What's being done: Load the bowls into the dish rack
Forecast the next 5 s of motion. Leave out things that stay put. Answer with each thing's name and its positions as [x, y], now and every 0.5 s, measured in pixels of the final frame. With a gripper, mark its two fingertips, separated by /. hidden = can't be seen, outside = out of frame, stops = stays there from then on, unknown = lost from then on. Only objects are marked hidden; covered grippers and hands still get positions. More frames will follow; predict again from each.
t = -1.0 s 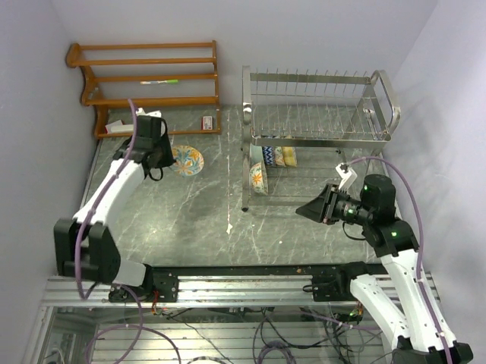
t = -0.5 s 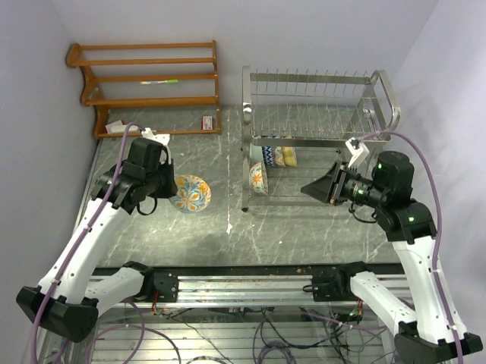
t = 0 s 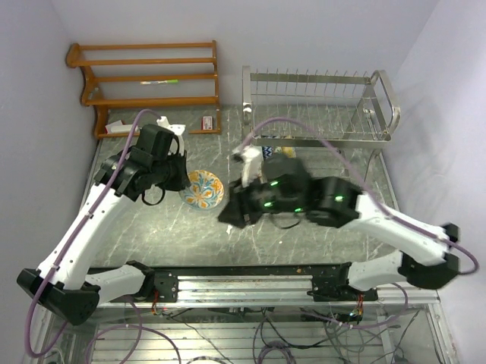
orange and blue floral bowl: [201, 190] [204, 195] hidden [232, 206] [246, 218] [269, 230] [277, 215] [285, 187] [284, 181] [283, 174] [280, 175]
robot's left gripper: [189, 184]/[189, 184] [195, 190]/[195, 190] [201, 186]/[201, 186] [204, 192]/[205, 192] [184, 168]/[210, 173] [177, 164]/[204, 169] [177, 165]/[204, 169] [175, 164]/[202, 169] [177, 163]/[204, 167] [178, 162]/[205, 165] [181, 161]/[208, 164]
robot's right gripper: [219, 216]/[227, 209] [198, 212]/[211, 197] [196, 218]/[209, 200] [198, 218]/[200, 216] [233, 219]/[235, 218] [257, 239]/[259, 239] [266, 211]/[268, 211] [280, 178]/[280, 179] [282, 164]/[282, 164] [282, 159]/[282, 160] [279, 163]/[278, 164]

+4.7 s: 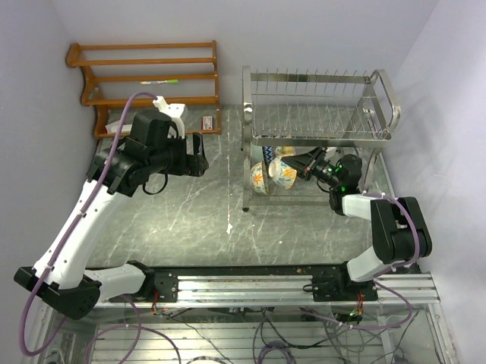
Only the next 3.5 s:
orange and blue floral bowl: [283, 172] [278, 176] [275, 178] [272, 178] stops
robot's left gripper: [180, 162]/[207, 165] [181, 161]/[208, 164] [180, 161]/[207, 164] [179, 162]/[207, 165] [177, 163]/[204, 167] [175, 164]/[203, 166] [170, 165]/[198, 164] [165, 169]/[194, 166]
robot's right gripper: [282, 159]/[282, 160] [277, 164]/[276, 165] [275, 166]/[275, 167] [273, 160]/[274, 166] [277, 156]/[279, 163] [278, 182]/[281, 188] [271, 212]/[279, 216] [270, 210]/[288, 210]

